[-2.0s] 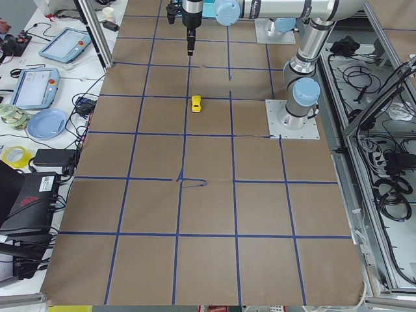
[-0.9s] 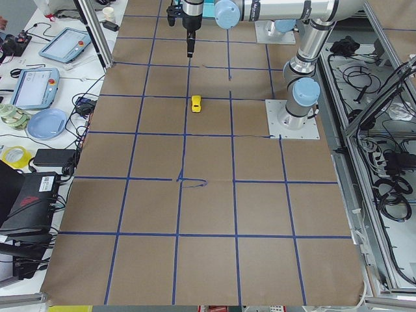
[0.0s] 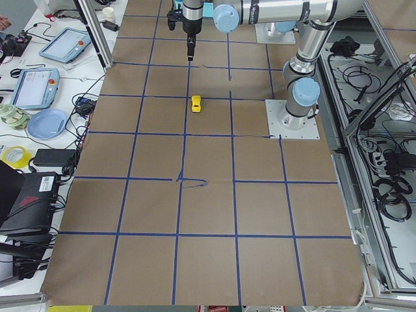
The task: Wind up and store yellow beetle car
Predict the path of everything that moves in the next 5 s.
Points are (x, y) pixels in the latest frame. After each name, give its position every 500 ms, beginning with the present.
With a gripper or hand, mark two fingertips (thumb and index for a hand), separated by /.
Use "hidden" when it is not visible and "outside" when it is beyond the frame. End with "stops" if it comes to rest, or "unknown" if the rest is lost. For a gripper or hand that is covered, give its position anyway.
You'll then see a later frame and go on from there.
human hand: (7, 19)/(11, 24) (8, 19)/(13, 23) (14, 21)/(18, 26) (21, 24)/(23, 28) (21, 24)/(24, 29) (21, 24)/(23, 28) (17, 21)/(20, 25) (12, 14)/(16, 19) (7, 8)/(12, 13) stops
robot's left gripper: (191, 61)/(191, 48) (190, 61)/(191, 48) (190, 61)/(191, 48) (190, 62)/(191, 48) (190, 61)/(191, 48) (190, 62)/(191, 49) (189, 67)/(197, 55) (189, 85)/(203, 78) (189, 97)/(203, 95) (188, 99)/(201, 98) (188, 101)/(200, 101)

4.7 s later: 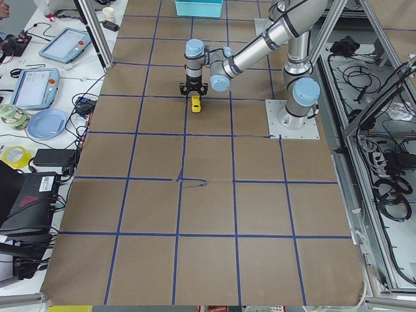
yellow beetle toy car: (196, 104) (196, 104) (194, 104) (194, 106) (193, 110) (193, 113) (193, 115) (193, 115) (194, 116) (195, 120) hidden
human hand: (3, 3)/(9, 7) (7, 7)/(12, 12) (7, 7)/(13, 12) (7, 9)/(13, 13) (8, 11)/(13, 15) (8, 13)/(13, 18) (9, 19)/(13, 23) (10, 24)/(13, 28) (10, 30)/(14, 33) (14, 28)/(18, 32) (15, 27)/(19, 32)
robot's left gripper: (188, 100)/(200, 100) (188, 102)/(200, 102) (189, 102)/(199, 102) (190, 102)/(197, 102) (189, 106)/(197, 105) (189, 112)/(197, 112) (190, 115)/(197, 115) (190, 115)/(197, 115) (190, 116)/(198, 116) (192, 120)/(199, 120) (191, 121)/(200, 121)

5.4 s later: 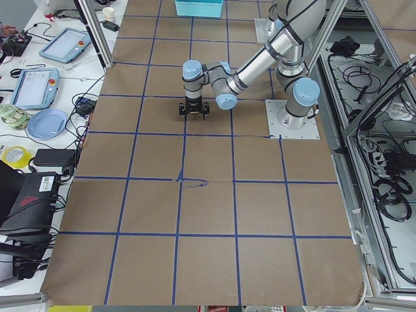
human hand: (14, 27)/(18, 32) (14, 27)/(18, 31) (14, 26)/(18, 30) (13, 28)/(17, 32) (7, 37)/(10, 41) stops
robot's left gripper: (187, 120)/(203, 119) (186, 118)/(203, 118) (181, 108)/(197, 106) (173, 83)/(189, 76) (177, 74)/(186, 62) (183, 63)/(185, 50) (188, 63)/(187, 50) stops
robot's right gripper: outside outside outside outside outside outside (196, 1)/outside (192, 6)/(179, 3) (189, 13)/(176, 11) (190, 18)/(177, 17) (191, 20)/(179, 20)

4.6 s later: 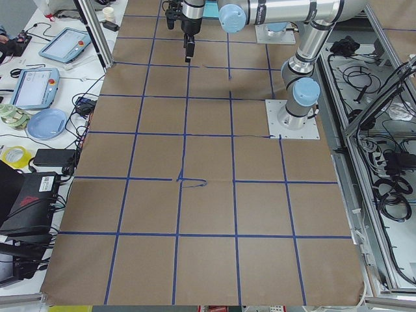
robot's right gripper: (190, 18)/(178, 17) (191, 20)/(179, 20) (188, 22)/(182, 21) (185, 20)/(179, 20) (183, 4)/(176, 3) outside outside (204, 0)/(198, 1) outside/(196, 0) outside outside

